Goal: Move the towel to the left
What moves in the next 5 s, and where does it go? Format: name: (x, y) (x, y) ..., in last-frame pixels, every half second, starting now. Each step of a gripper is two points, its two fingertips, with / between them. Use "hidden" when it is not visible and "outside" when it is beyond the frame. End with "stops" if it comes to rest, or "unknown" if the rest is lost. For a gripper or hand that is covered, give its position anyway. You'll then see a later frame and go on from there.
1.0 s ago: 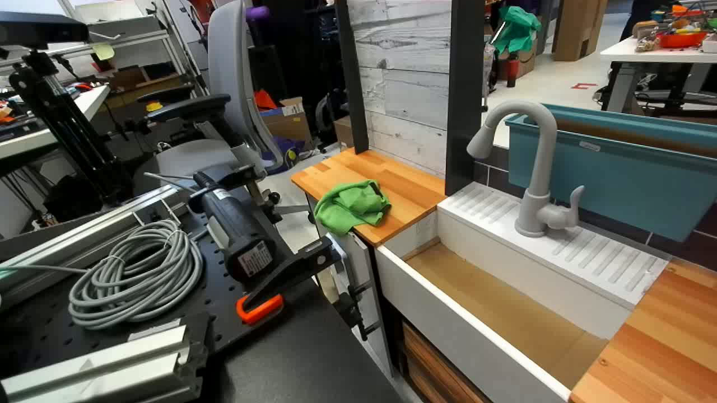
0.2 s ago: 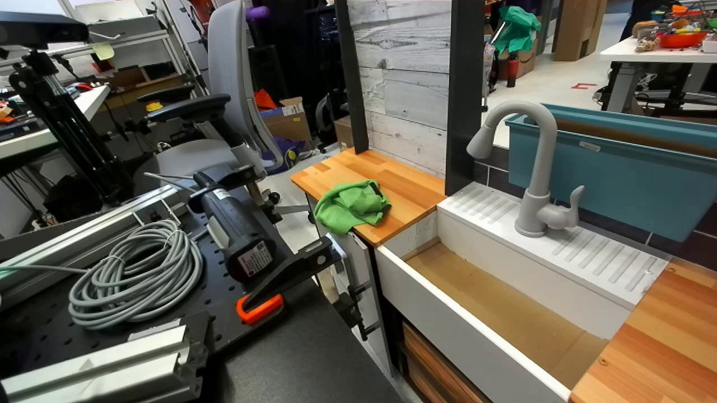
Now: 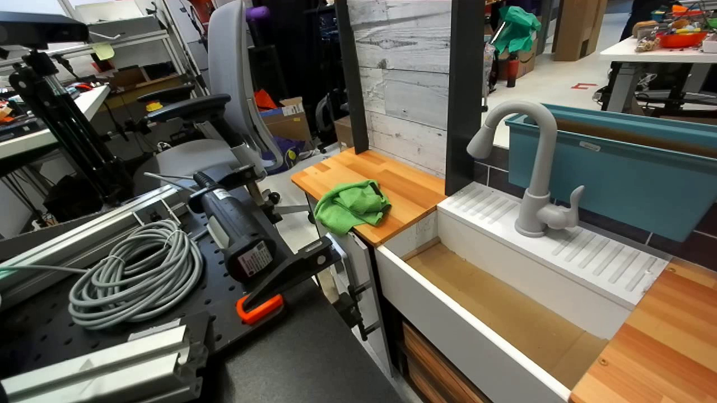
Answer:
gripper: outside outside outside outside outside (347, 41)/(316, 36) (367, 107)/(340, 95) (375, 139)/(350, 123) (376, 140)/(352, 124) (380, 166)/(357, 150) (376, 205)/(352, 191)

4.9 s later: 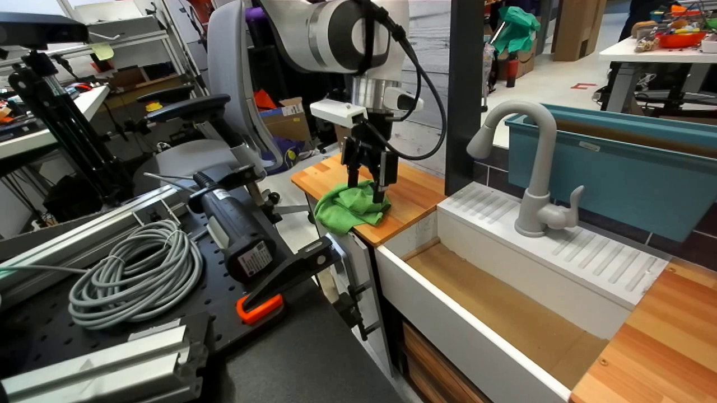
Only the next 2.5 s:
green towel: (352, 206) (350, 208) (347, 197) (343, 184) (338, 177) (339, 175)
gripper: (377, 201)/(354, 187) (374, 219)/(349, 207) (377, 206)/(351, 198) (372, 192)/(346, 189) (366, 183)/(341, 182) (367, 182)/(341, 181)

